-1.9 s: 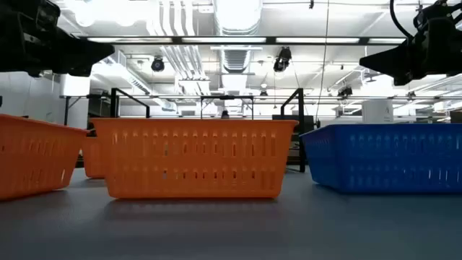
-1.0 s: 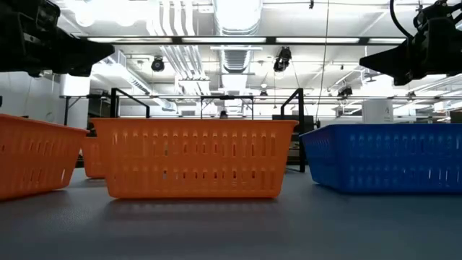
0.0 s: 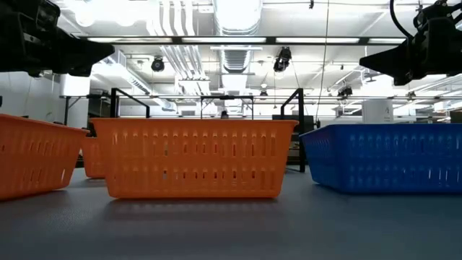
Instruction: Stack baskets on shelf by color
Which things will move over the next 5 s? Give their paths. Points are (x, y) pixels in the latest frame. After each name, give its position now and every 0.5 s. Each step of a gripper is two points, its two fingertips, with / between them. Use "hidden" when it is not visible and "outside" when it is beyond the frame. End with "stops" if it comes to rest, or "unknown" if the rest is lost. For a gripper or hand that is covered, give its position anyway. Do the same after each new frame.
robot's left gripper: (110, 54)/(110, 54) (110, 54)/(110, 54) (110, 54)/(110, 54) (110, 54)/(110, 54) (110, 54)/(110, 54) (105, 11)/(105, 11) outside outside outside stops
robot's right gripper: (358, 75)/(358, 75) (358, 74)/(358, 74) (358, 74)/(358, 74) (358, 75)/(358, 75) (358, 74)/(358, 74) (358, 73)/(358, 73) (358, 68)/(358, 68) (350, 28)/(350, 28) outside outside (265, 63)/(257, 61)

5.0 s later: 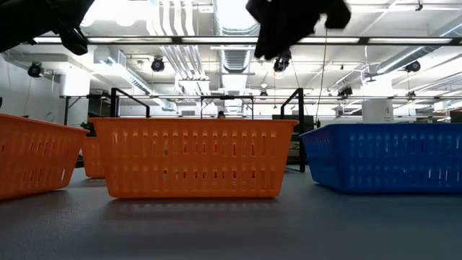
robot's right gripper: (265, 63)/(257, 61) (274, 133)/(259, 128) (274, 151)/(261, 148) (270, 151)/(269, 151) (260, 98)/(260, 98) (216, 99)/(216, 99) (205, 124)/(206, 123) (207, 99)/(209, 97) (198, 74)/(198, 74) (201, 123)/(201, 123) (198, 122)/(198, 122)

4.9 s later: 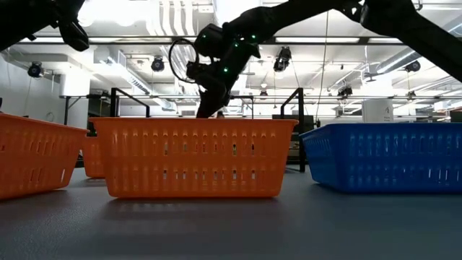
robot's left gripper: outside outside outside outside outside outside outside (162, 64)/(162, 64) (128, 100)/(128, 100) (132, 123)/(128, 124) (132, 141)/(127, 144)
robot's right gripper: (197, 122)/(197, 122) (204, 126)/(204, 126) (199, 124)/(199, 124) (201, 89)/(201, 89) (235, 40)/(235, 40) (271, 25)/(271, 25) (293, 10)/(293, 10) (316, 13)/(316, 13) (320, 21)/(320, 21) (322, 27)/(322, 27) (323, 30)/(323, 30)

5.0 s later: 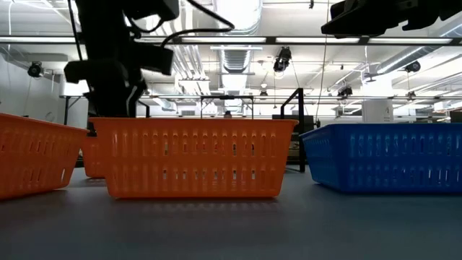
small orange basket: (123, 157) (125, 156) (138, 106) (154, 96) (164, 105) (161, 119) (157, 124) hidden hidden hidden hidden
robot's left gripper: (132, 141)/(127, 144) (128, 148)/(127, 148) (136, 91)/(136, 91) (171, 64)/(171, 64) (165, 98)/(165, 98) (166, 110)/(166, 110) (156, 124)/(156, 124) (157, 123)/(154, 125) (179, 109)/(179, 110) (138, 125)/(138, 125) (126, 122)/(126, 122)

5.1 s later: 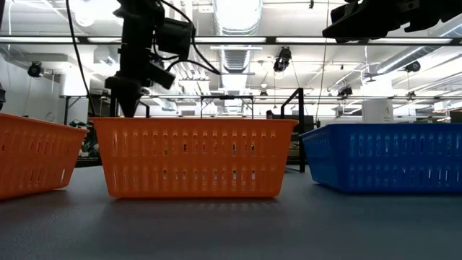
robot's left gripper: (132, 122)/(132, 122) (182, 92)/(182, 92) (226, 12)/(226, 12) (225, 15)/(225, 15) (221, 31)/(221, 31) (224, 23)/(224, 23) (227, 17)/(227, 17) (227, 17)/(227, 17) outside outside outside
robot's right gripper: (324, 34)/(324, 34) (324, 34)/(324, 34) (315, 43)/(315, 43) (298, 31)/(293, 34) (340, 73)/(331, 76) (387, 95)/(375, 99) (385, 96)/(372, 100) (386, 96)/(371, 102) (374, 74)/(369, 82) (398, 97)/(385, 100) (386, 136)/(374, 135)

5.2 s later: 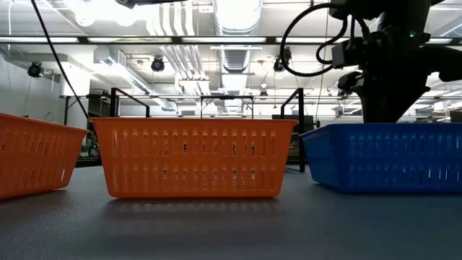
small blue basket: hidden hidden (337, 96) (296, 100) (266, 103) hidden hidden hidden hidden hidden hidden
robot's left gripper: outside outside outside outside outside outside outside outside (273, 73)/(273, 73) (273, 103)/(274, 103) (271, 111)/(275, 112)
robot's right gripper: (378, 136)/(369, 135) (380, 162)/(374, 160) (368, 107)/(368, 107) (263, 59)/(263, 59) (263, 120)/(263, 120) (264, 132)/(264, 131) (273, 85)/(272, 87) (314, 50)/(312, 51) (347, 41)/(347, 41) (351, 51)/(351, 51) (353, 58)/(353, 58)

